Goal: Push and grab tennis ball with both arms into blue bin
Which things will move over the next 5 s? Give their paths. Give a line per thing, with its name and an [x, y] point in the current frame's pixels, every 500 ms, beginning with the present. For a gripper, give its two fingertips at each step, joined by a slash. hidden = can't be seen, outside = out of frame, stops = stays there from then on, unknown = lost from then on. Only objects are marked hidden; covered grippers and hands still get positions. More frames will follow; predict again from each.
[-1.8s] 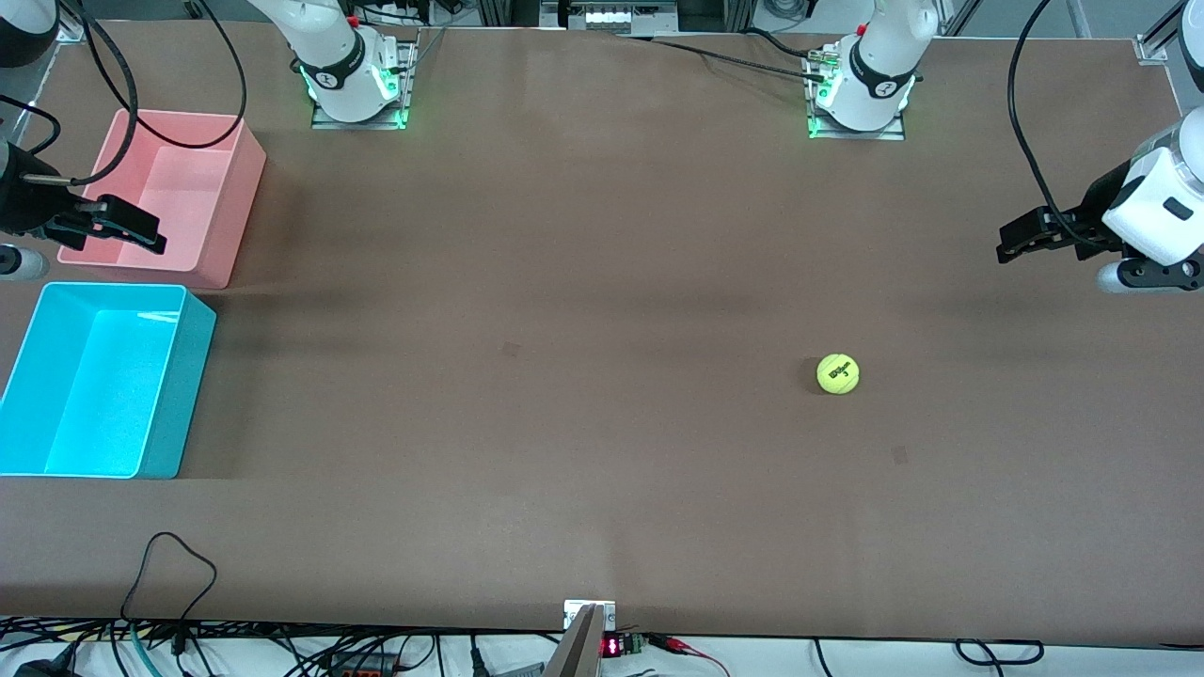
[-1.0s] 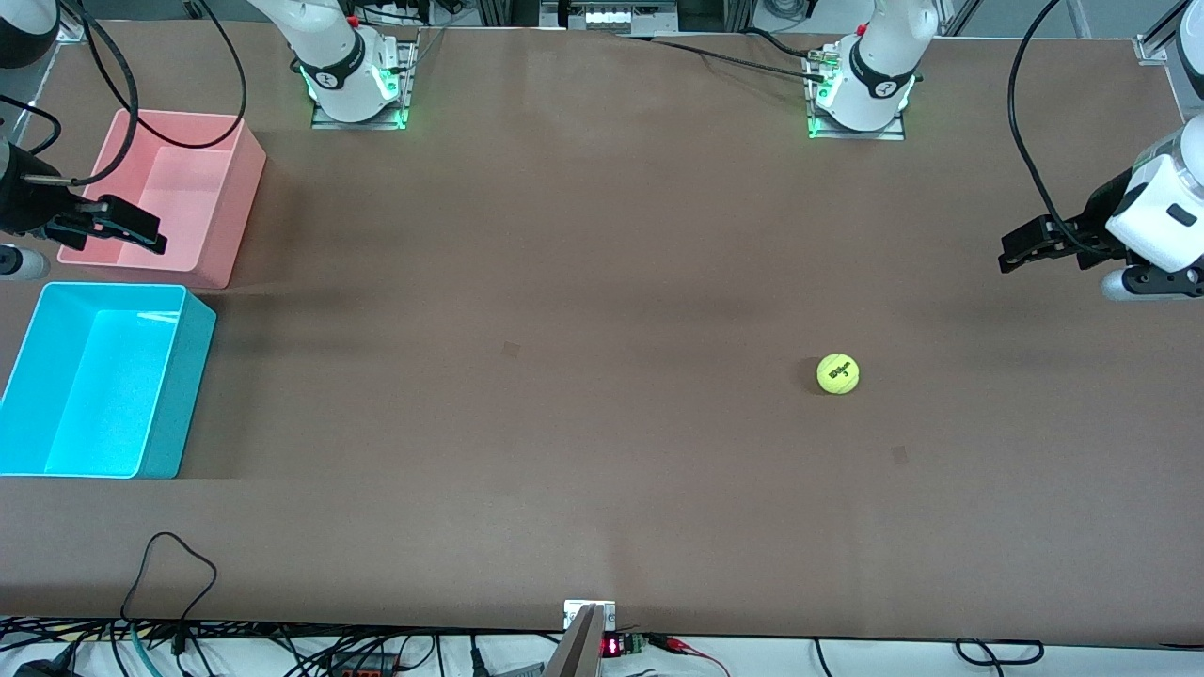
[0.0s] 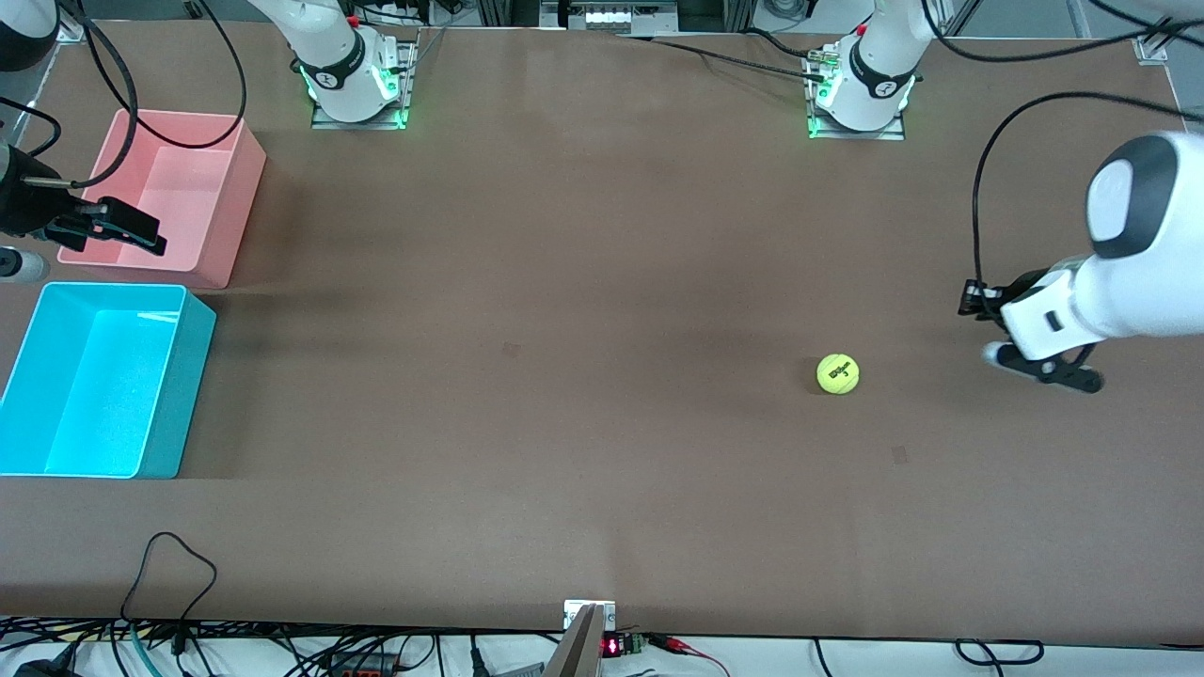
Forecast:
yellow tennis ball: [837, 374] [837, 374] [837, 374] [826, 372] [816, 370] [777, 362] [612, 327] [476, 295] [369, 269] hidden hidden
robot's left gripper: [961, 307]/[981, 312] [924, 336]/[925, 337] [935, 365]/[935, 366] [951, 381]/[951, 381] [943, 384]/[944, 385] [810, 380]/[810, 381] [876, 391]/[876, 392] [953, 393]/[958, 407] [967, 382]/[993, 433] [994, 382]/[1032, 443] [1005, 362]/[1067, 409]
robot's right gripper: [86, 245]/[159, 248] [130, 259]/[199, 260] [179, 278]/[241, 279] [216, 269]/[273, 268] [228, 266]/[284, 265] [258, 291]/[309, 290] [268, 298]/[318, 297] [301, 287]/[350, 285] [327, 282]/[374, 279] stops

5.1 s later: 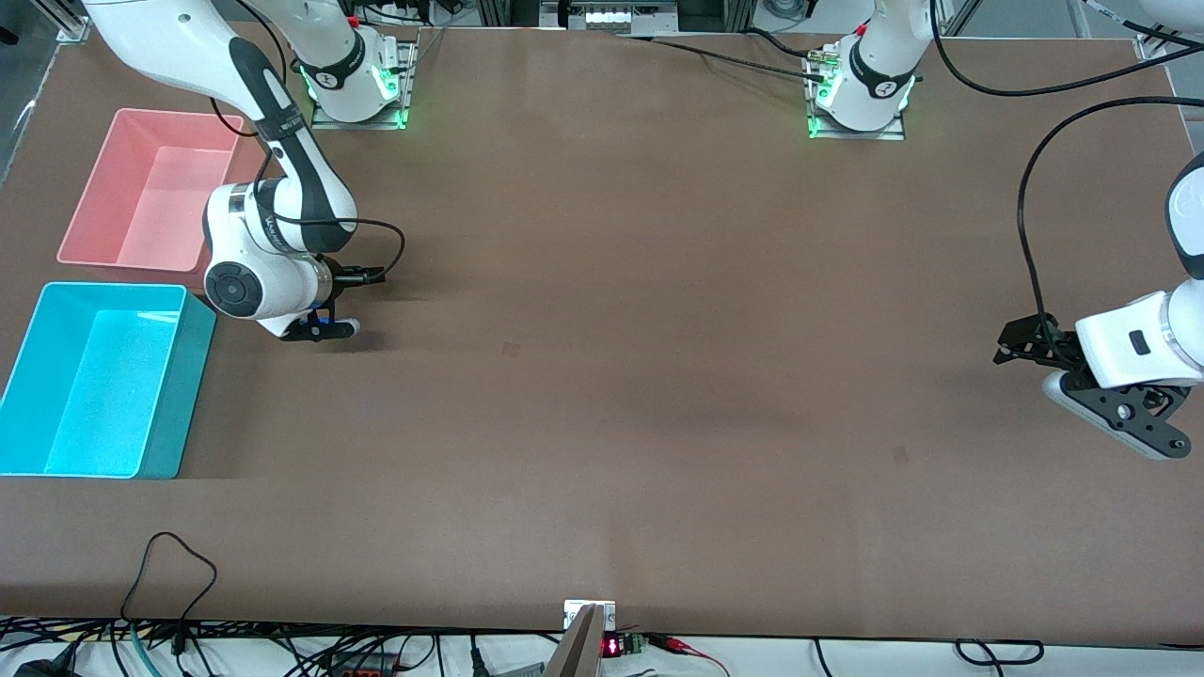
robot's left gripper: [1001, 358]/[1065, 399] [1009, 354]/[1083, 368] [1054, 337]/[1129, 335] [1028, 289]/[1103, 287] [1019, 250]/[1092, 248] [1002, 237]/[1074, 236] [1006, 237]/[1077, 236] [1005, 236]/[1077, 235] [1007, 237]/[1078, 236] [1012, 237]/[1085, 236] [1006, 229]/[1078, 228]
robot's right gripper: [327, 277]/[374, 274] [323, 269]/[370, 265] [301, 269]/[348, 258] [248, 259]/[291, 237] [239, 251]/[272, 219] [248, 243]/[278, 211] [247, 250]/[275, 215] [249, 253]/[276, 218] [249, 251]/[275, 217] [254, 248]/[273, 224] [252, 255]/[271, 231]

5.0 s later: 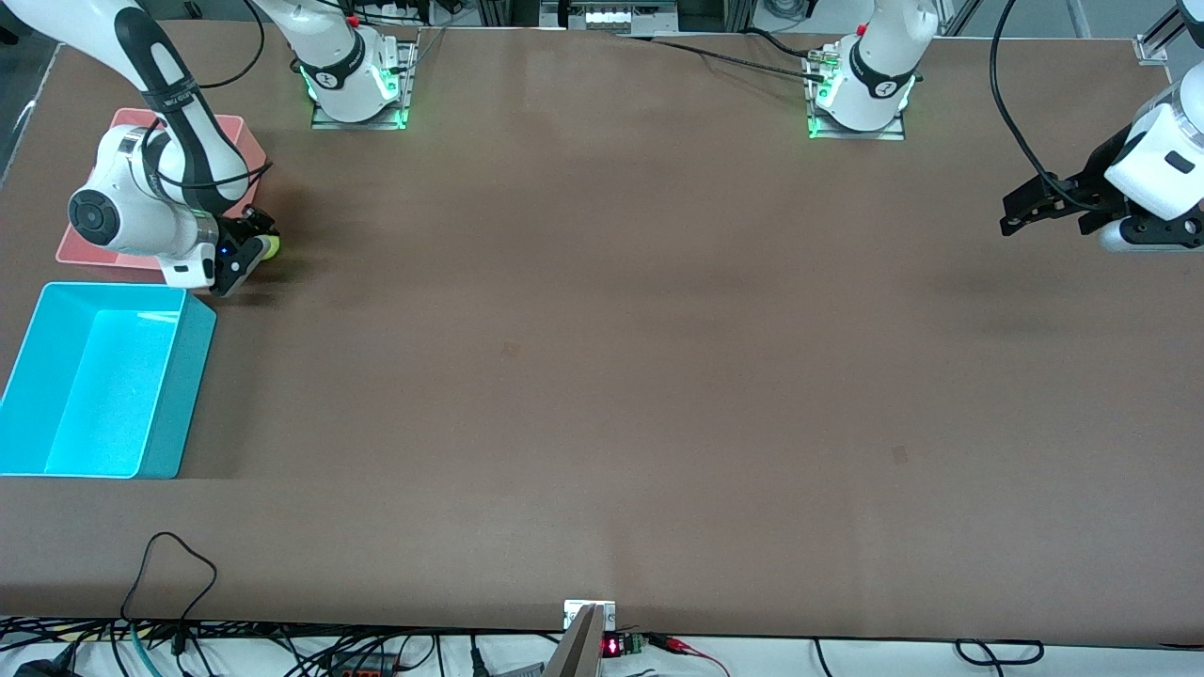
yellow tennis ball: [260, 243] [264, 296] [207, 327] [139, 320] [128, 315] [137, 317] stops
robot's right gripper: [252, 256]/[271, 233] [260, 303]/[287, 285] [199, 344]/[234, 331] [123, 333]/[161, 325] [106, 318]/[143, 316] [124, 319]/[159, 319] [112, 321]/[163, 320] [62, 338]/[122, 334] [31, 326]/[104, 315] [80, 265]/[156, 261] [76, 254]/[153, 250]

